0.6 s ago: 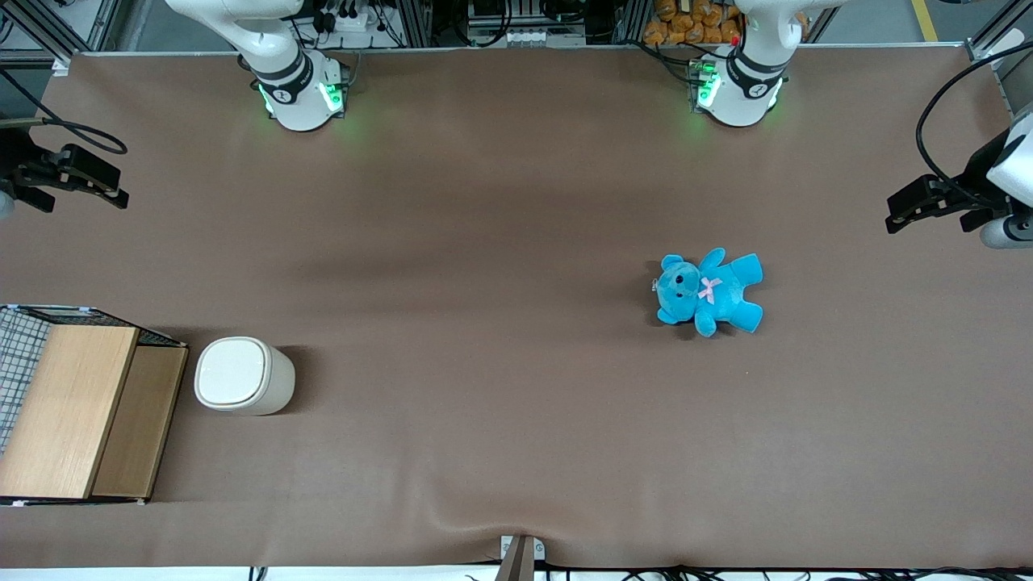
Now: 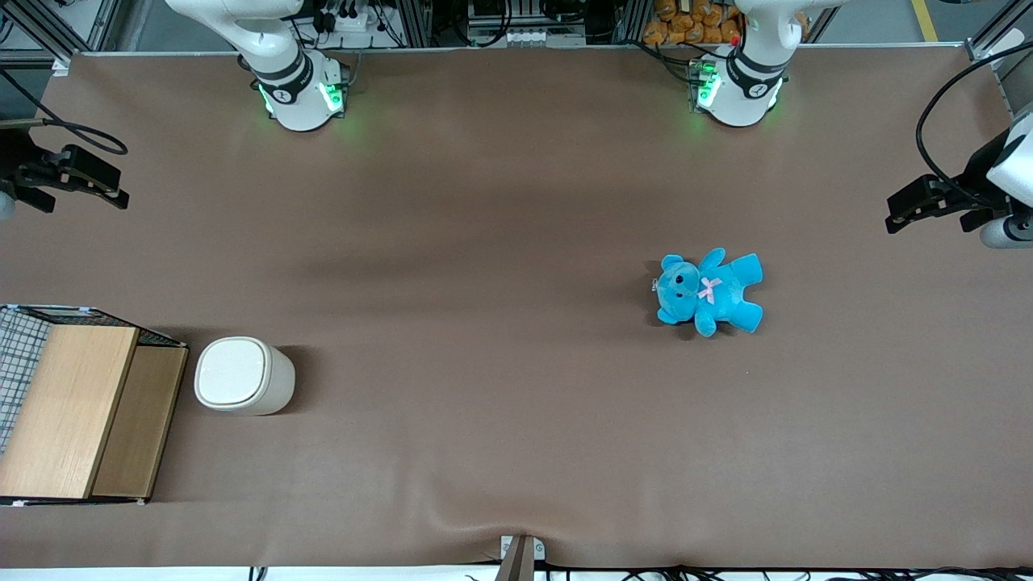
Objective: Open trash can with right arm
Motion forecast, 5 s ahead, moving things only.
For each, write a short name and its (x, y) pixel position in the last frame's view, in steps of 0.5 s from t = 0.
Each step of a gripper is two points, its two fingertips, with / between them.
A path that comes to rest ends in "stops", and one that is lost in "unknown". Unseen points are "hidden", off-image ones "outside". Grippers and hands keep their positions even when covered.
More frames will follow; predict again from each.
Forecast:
gripper: (59, 208)/(125, 203) (73, 218)/(138, 214) (106, 251)/(165, 247) (181, 314)/(192, 313) (190, 349)/(191, 349) (199, 356)/(199, 356) (206, 362)/(207, 362) (210, 370)/(211, 370) stops

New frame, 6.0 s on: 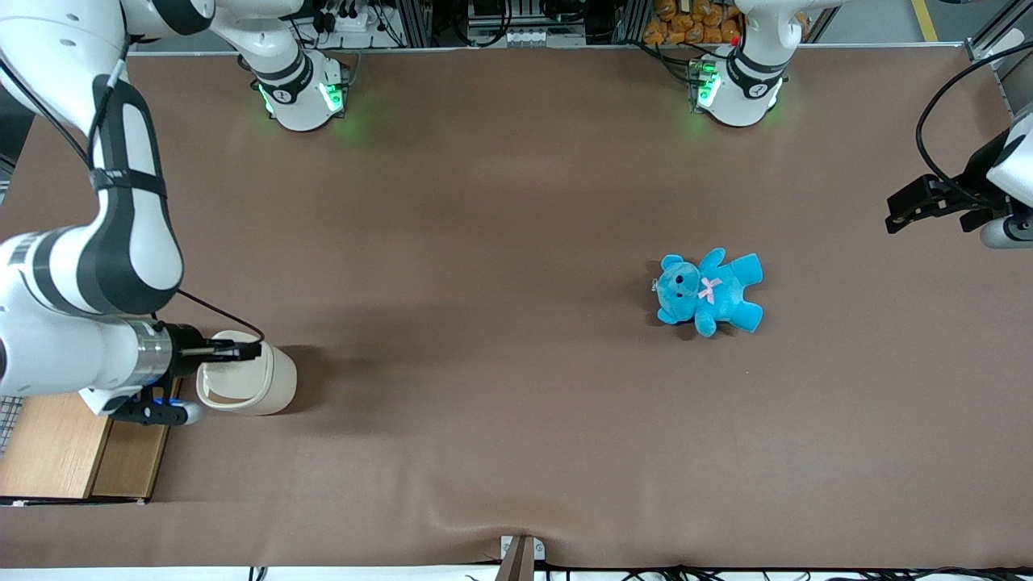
gripper: (238, 349)/(260, 350) (177, 312)/(226, 315) (102, 264)/(160, 268) (56, 228)/(119, 232) (52, 198)/(116, 203) (49, 207)/(115, 209) (36, 207)/(105, 211) (35, 207)/(105, 212) (36, 208)/(105, 212) (40, 209)/(108, 212) (49, 209)/(115, 211)

